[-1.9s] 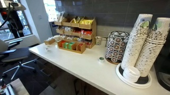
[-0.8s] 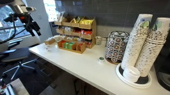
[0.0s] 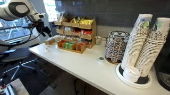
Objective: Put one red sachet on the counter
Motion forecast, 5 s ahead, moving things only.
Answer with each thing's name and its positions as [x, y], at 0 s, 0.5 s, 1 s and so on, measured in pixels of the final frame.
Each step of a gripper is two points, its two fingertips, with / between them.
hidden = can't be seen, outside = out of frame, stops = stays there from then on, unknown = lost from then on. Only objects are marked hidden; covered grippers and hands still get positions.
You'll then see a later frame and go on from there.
gripper: [51, 37]/[45, 37] [55, 39]/[49, 38] [62, 41]/[58, 40] [68, 43]/[65, 41] [71, 44]/[69, 43] [73, 45]/[71, 44] [74, 46]/[72, 44] [74, 46]/[72, 45] [75, 46]/[73, 45] [75, 47]/[73, 46] [75, 47]/[74, 46]

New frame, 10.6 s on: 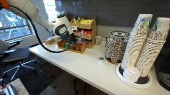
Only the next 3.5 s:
red sachet: [75, 46] [72, 47] [68, 48] [66, 50] [64, 54] [63, 57] stops
gripper: [76, 44]/[76, 44] [75, 43]/[75, 43] [70, 44]/[70, 44] [65, 48]/[65, 48] [64, 51]/[64, 51] [65, 54]/[65, 54] [69, 51]/[64, 52] [67, 45]/[59, 46]

